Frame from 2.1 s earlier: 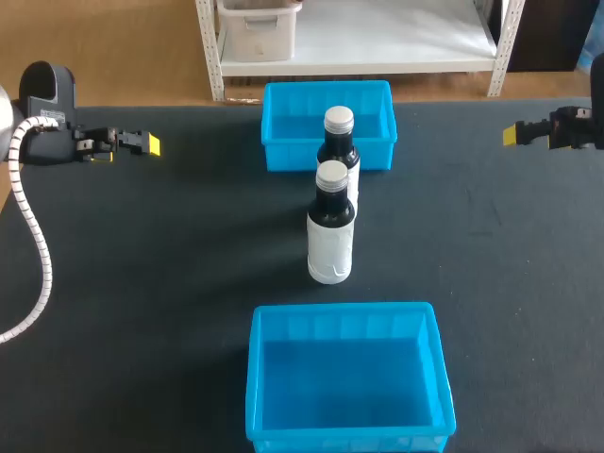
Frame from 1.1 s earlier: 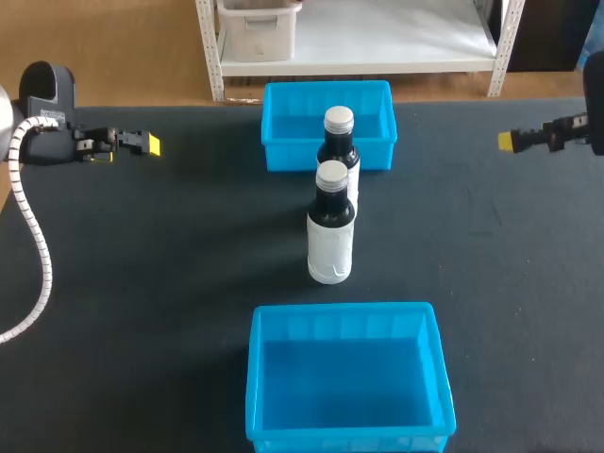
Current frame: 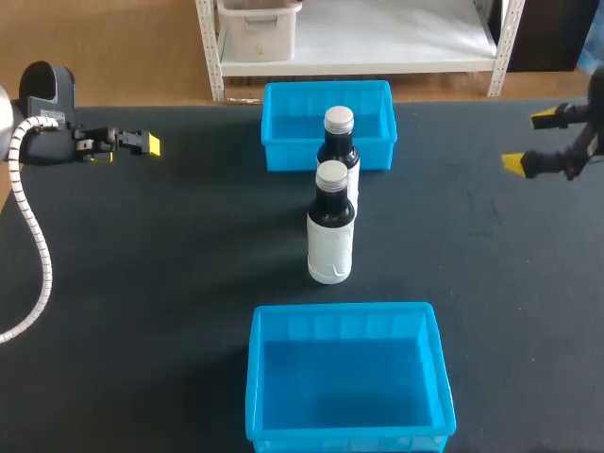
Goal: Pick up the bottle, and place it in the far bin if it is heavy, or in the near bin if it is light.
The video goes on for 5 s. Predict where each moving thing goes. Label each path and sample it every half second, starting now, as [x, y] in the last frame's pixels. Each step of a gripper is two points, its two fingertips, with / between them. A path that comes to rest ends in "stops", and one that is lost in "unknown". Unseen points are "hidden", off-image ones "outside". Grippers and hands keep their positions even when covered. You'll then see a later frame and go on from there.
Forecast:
robot's right gripper: [505, 161]/[532, 125] [494, 178]/[505, 131] [481, 185]/[469, 141] [457, 189]/[441, 145] [427, 202]/[422, 154] [385, 206]/[383, 159] [354, 210]/[353, 164] [334, 217]/[334, 172] [320, 218]/[321, 173] [319, 217]/[321, 173] [321, 211]/[322, 178]

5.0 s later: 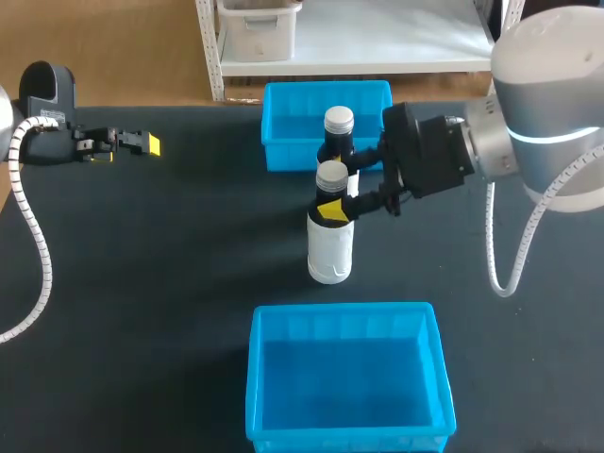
dark bottle with white label: [331, 224] [331, 224] [331, 224] [331, 218] [355, 204] [398, 185] [444, 165] [465, 137] [475, 124] [453, 98] [419, 69]
robot's right gripper: [321, 211]/[322, 178] [320, 206]/[321, 185] [321, 206]/[321, 186] [321, 203]/[321, 183] [341, 185]/[341, 164] [392, 172]/[394, 152] [438, 145]/[440, 125] [466, 106]/[468, 87] [471, 101]/[472, 82] [455, 80]/[455, 62] [413, 43]/[415, 25]

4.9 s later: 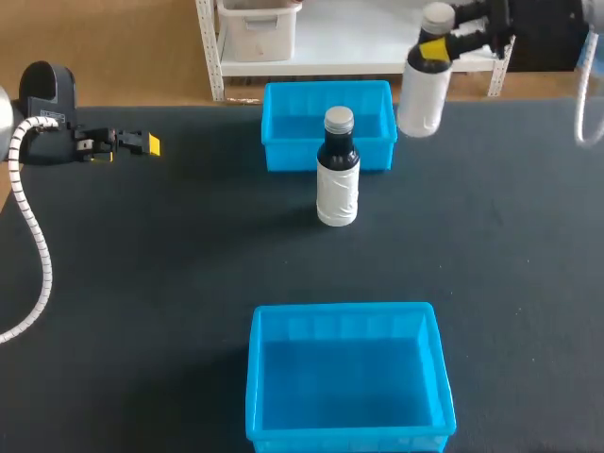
dark bottle with white label: [427, 72] [387, 59] [353, 58] [335, 66] [318, 74] [300, 82] [297, 90] [296, 95] [297, 98] stops
robot's right gripper: [421, 49]/[422, 31] [378, 39]/[380, 22] [343, 40]/[344, 23] [316, 47]/[317, 31] [302, 55]/[303, 39] [289, 62]/[290, 47] [283, 70]/[286, 55] [285, 75]/[288, 60] [286, 78]/[289, 64] [286, 82]/[289, 68] [286, 85]/[289, 71]

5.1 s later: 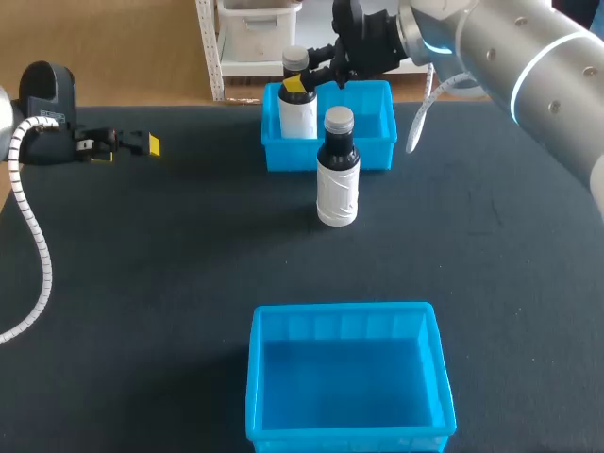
robot's right gripper: [286, 85]/[289, 71] [286, 90]/[292, 65] [310, 79]/[316, 50] [362, 72]/[362, 45] [403, 77]/[398, 52] [416, 118]/[402, 88] [390, 146]/[381, 114] [366, 151]/[369, 115] [357, 156]/[362, 119] [341, 155]/[344, 119] [333, 159]/[336, 123]

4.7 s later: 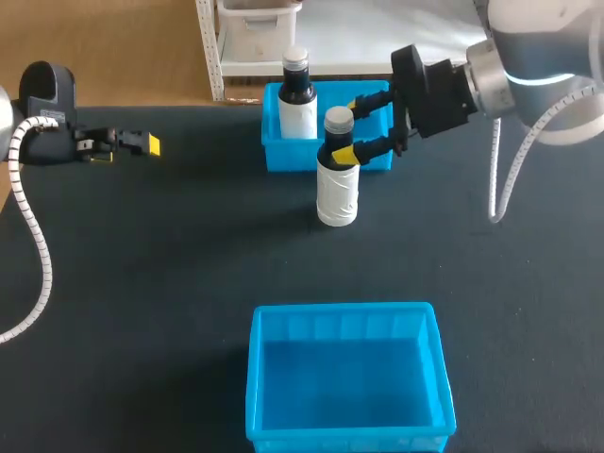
dark bottle with white label: [338, 168] [338, 168] [338, 168] [338, 168] [338, 167] [339, 168] [339, 168] [340, 167] [344, 157] [362, 147] [379, 137]
robot's right gripper: [335, 157]/[338, 121] [332, 158]/[335, 123] [330, 157]/[332, 123] [328, 155]/[330, 128] [329, 150]/[329, 133] [329, 151]/[330, 134] [330, 151]/[331, 135] [330, 151]/[331, 134] [333, 139]/[333, 122] [348, 127]/[348, 110] [371, 117]/[371, 100]

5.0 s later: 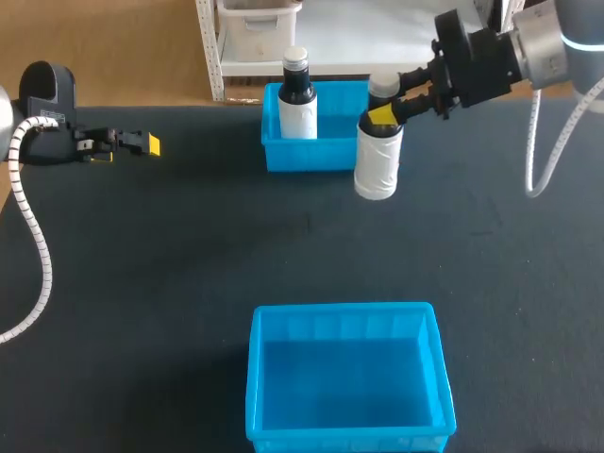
dark bottle with white label: [379, 137] [404, 127] [428, 117] [438, 104] [430, 77] [405, 56] [376, 57] [367, 72] [359, 84] [358, 91] [357, 95]
robot's right gripper: [371, 117]/[371, 100] [397, 105]/[398, 89] [422, 95]/[424, 79] [434, 85]/[437, 69] [427, 52]/[431, 35] [397, 35]/[400, 19] [367, 37]/[369, 21] [358, 52]/[360, 38] [350, 65]/[352, 51] [348, 72]/[350, 58] [348, 77]/[350, 64]

